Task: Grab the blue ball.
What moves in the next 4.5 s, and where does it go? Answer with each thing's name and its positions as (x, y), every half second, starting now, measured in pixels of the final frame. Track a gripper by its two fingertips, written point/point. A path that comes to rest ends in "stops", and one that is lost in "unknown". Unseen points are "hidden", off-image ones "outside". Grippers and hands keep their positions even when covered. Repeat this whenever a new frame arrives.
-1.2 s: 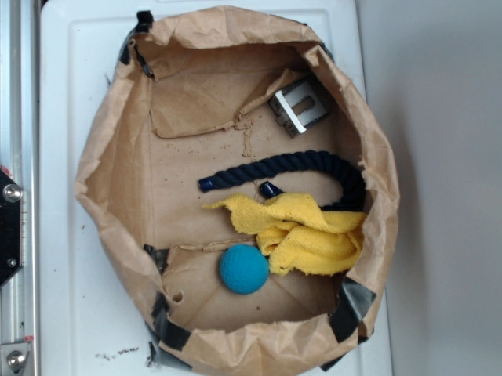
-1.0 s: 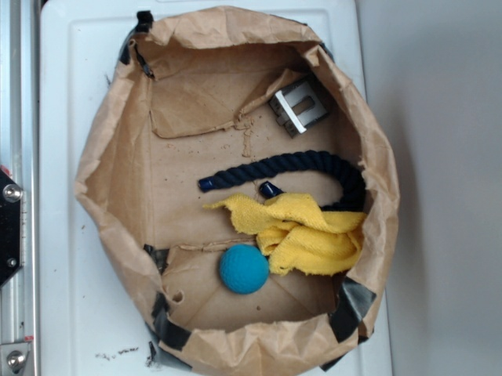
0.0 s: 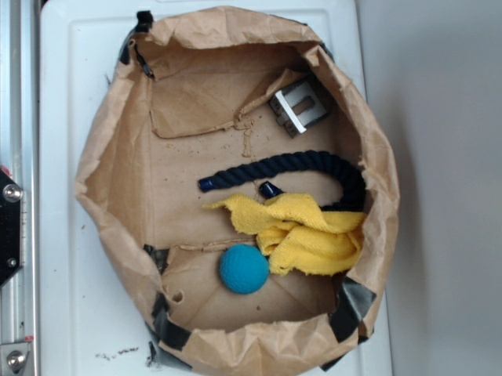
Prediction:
black robot gripper: outside outside (210, 270)/(161, 125) (241, 235)/(175, 126) (253, 229)/(184, 141) (254, 239)/(185, 151) (263, 291)/(188, 200) (276, 300)/(214, 237) (278, 296)/(227, 242) (278, 290)/(235, 239)

